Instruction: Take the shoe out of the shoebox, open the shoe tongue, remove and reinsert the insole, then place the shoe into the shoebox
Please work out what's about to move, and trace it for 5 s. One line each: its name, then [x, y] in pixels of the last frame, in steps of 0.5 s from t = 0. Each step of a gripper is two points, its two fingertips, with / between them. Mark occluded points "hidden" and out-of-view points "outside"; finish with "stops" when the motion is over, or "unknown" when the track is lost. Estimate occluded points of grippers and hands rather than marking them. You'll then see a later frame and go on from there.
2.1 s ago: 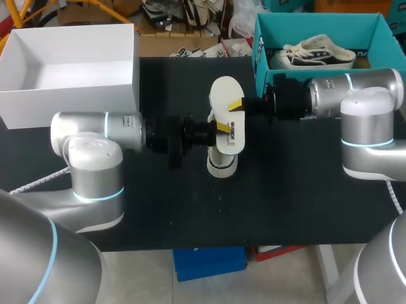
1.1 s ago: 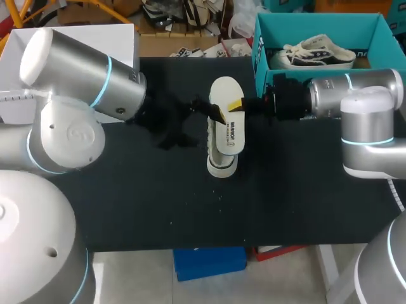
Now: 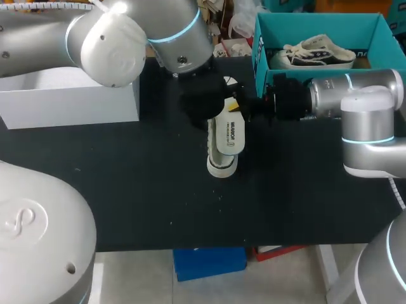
robot's left gripper: [247, 121]/[211, 130] [247, 122]/[210, 129] [240, 106]/[205, 112] [234, 86]/[200, 91] [231, 72]/[199, 77] [234, 64]/[203, 70] [240, 70]/[208, 75] [242, 91]/[209, 97] [245, 113]/[210, 120] [243, 111]/[209, 124] [224, 107]/[199, 126]

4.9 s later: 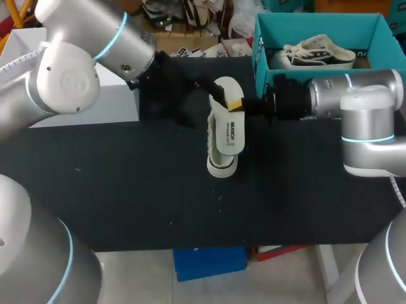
white insole with blue underside: [228, 116] [228, 116] [228, 116] [228, 116] [228, 116] [228, 116] [228, 117] [228, 123] [217, 143] [206, 159] [202, 161]
robot's left gripper: [228, 107]/[201, 125] [214, 101]/[200, 127] [209, 107]/[205, 133] [205, 111]/[206, 135] [214, 104]/[214, 124] [223, 112]/[223, 119] [226, 115]/[226, 116] [225, 122]/[225, 124] [214, 141]/[214, 142] [203, 157]/[203, 159] [203, 167]/[203, 168]
robot's right gripper: [227, 109]/[228, 111] [227, 109]/[228, 111] [227, 109]/[228, 111] [227, 109]/[228, 111] [227, 109]/[228, 111] [227, 109]/[228, 111] [228, 109]/[228, 111] [234, 105]/[236, 116] [257, 109]/[263, 132] [282, 115]/[290, 139] [300, 120]/[310, 143]

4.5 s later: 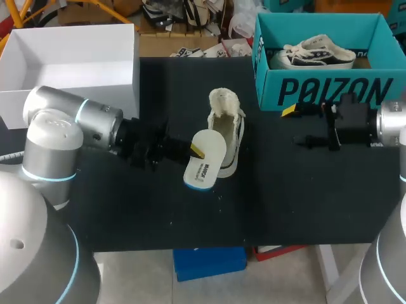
white insole with blue underside: [206, 159] [202, 161] [199, 164] [196, 167] [200, 163] [203, 160] [206, 158] [208, 156] [210, 152] [215, 150] [218, 148]
robot's left gripper: [203, 157]/[203, 159] [203, 167]/[203, 168] [200, 168]/[199, 170] [194, 164]/[194, 166] [198, 161]/[197, 162] [201, 157]/[200, 158] [205, 156]/[204, 157] [207, 153]/[206, 154] [207, 150]/[206, 151] [213, 147]/[212, 148] [217, 145]/[216, 146]
robot's right gripper: [282, 115]/[290, 139] [300, 120]/[310, 143] [306, 121]/[315, 145] stops

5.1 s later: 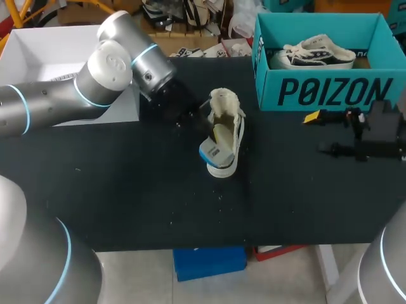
white insole with blue underside: [219, 147] [220, 143] [220, 145] [220, 143] [221, 141] [222, 139] [223, 136] stops
robot's left gripper: [218, 143]/[217, 144] [221, 139]/[218, 141] [224, 141]/[212, 149] [213, 155]/[203, 160] [213, 154]/[211, 155] [218, 150]/[216, 151] [219, 144]/[218, 145] [229, 141]/[213, 153] [217, 156]/[209, 162] [213, 158]/[212, 158] [217, 152]/[217, 152]

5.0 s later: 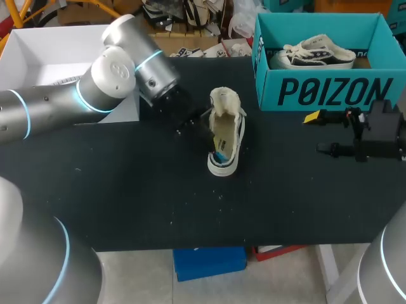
robot's left gripper: [217, 152]/[217, 152] [220, 159]/[220, 159] [224, 145]/[214, 154] [216, 146]/[215, 146] [215, 151]/[215, 151] [217, 155]/[217, 155] [220, 162]/[220, 162] [220, 162]/[220, 162] [223, 147]/[223, 147] [212, 119]/[212, 119] [199, 90]/[199, 90]

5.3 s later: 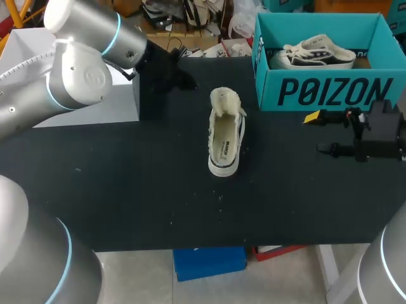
robot's left gripper: [197, 86]/[197, 86] [212, 88]/[212, 88] [224, 101]/[224, 101] [226, 113]/[226, 113] [223, 122]/[223, 122] [223, 131]/[223, 131] [224, 136]/[224, 136] [226, 118]/[226, 118] [231, 126]/[231, 126] [239, 132]/[239, 132] [238, 123]/[238, 123]

